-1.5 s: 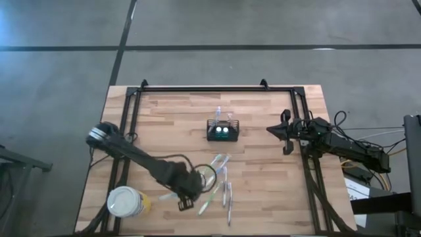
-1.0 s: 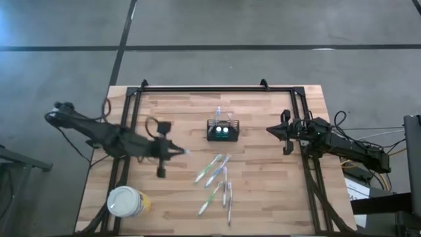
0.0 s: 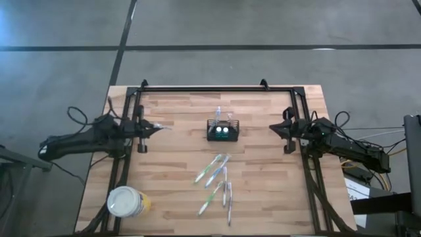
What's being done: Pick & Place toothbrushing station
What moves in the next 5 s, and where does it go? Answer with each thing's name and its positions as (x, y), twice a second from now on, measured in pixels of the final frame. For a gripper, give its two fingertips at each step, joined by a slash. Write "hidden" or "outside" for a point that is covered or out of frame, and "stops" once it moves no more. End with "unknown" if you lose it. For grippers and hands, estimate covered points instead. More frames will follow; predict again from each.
light blue toothbrush: (162, 127) (162, 129) (162, 130) (162, 132) (182, 124) (201, 116) (213, 112) (213, 116) (214, 119) stops
robot's left gripper: (164, 127)/(164, 127) (161, 130)/(161, 130) (163, 132)/(163, 132) (162, 131)/(162, 131) (172, 112)/(172, 112) (207, 105)/(207, 105) (215, 108)/(215, 108) (214, 114)/(214, 114) (215, 118)/(215, 118) (215, 117)/(216, 119) (213, 113)/(214, 121)

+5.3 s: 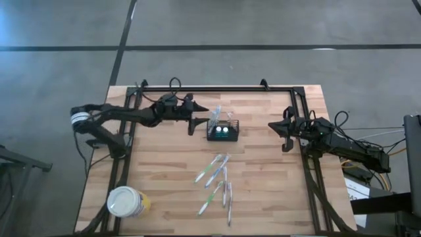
robot's left gripper: (209, 109)/(210, 117) (188, 114)/(188, 114) (174, 118)/(174, 118) (172, 124)/(172, 124) stops
robot's right gripper: (268, 125)/(268, 124) (268, 125)/(268, 125) (268, 125)/(268, 125) (268, 125)/(268, 124) (269, 124)/(269, 123) (271, 129)/(271, 129) (255, 144)/(255, 144) (238, 175)/(239, 172) (227, 197)/(232, 191) (230, 197)/(235, 192) (236, 195)/(240, 189)

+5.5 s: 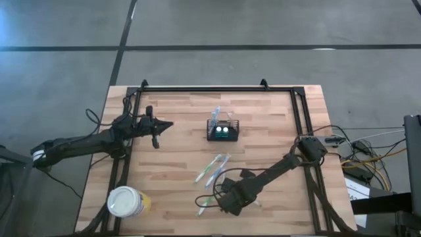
purple and white toothbrush: (241, 194) (236, 176) (240, 158) (253, 145) (257, 139) (260, 133) (248, 126) (233, 123) stops
robot's right gripper: (237, 192)/(238, 191) (231, 176)/(231, 176) (236, 159)/(236, 159) (259, 141)/(259, 141) (264, 142)/(264, 142) (266, 136)/(266, 136) (245, 119)/(245, 119) (235, 119)/(235, 118) (233, 120)/(233, 120) (229, 124)/(229, 124) (232, 126)/(232, 126)

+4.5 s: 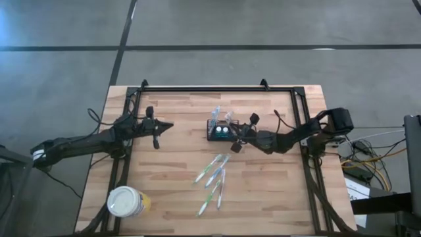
robot's right gripper: (229, 124)/(229, 124) (232, 126)/(232, 126) (235, 127)/(235, 127) (231, 129)/(232, 127) (231, 127)/(236, 122) (239, 136)/(243, 130) (250, 157)/(250, 156) (249, 164)/(249, 164) (222, 187)/(222, 187) (214, 196)/(214, 196) (223, 194)/(223, 194)

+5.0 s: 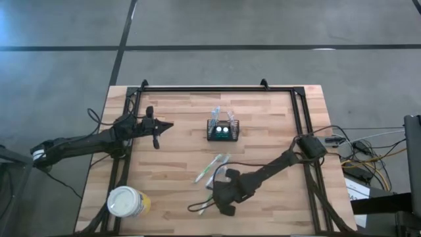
purple and white toothbrush: (226, 187) (237, 184) (237, 184) (237, 184) (235, 180) (231, 172) (226, 164) (234, 157) (250, 149) (266, 142) (260, 134)
robot's right gripper: (223, 194)/(223, 194) (234, 186)/(234, 186) (236, 180)/(238, 177) (232, 184)/(237, 176) (234, 186)/(238, 179) (235, 181)/(235, 180) (226, 167)/(226, 167) (246, 141)/(246, 141) (269, 136)/(269, 135) stops

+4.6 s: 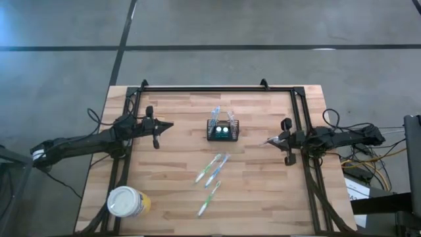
purple and white toothbrush: (270, 140) (257, 132) (244, 125) (236, 120) (233, 122) (232, 123) stops
robot's right gripper: (268, 141)/(268, 141) (271, 134)/(271, 133) (251, 117)/(251, 117) (237, 120)/(237, 119) (235, 122)/(235, 122) (230, 124)/(230, 124) (231, 125)/(231, 125) (231, 127)/(231, 126) (231, 127)/(232, 122) (234, 125)/(235, 119) (235, 117)/(235, 113)

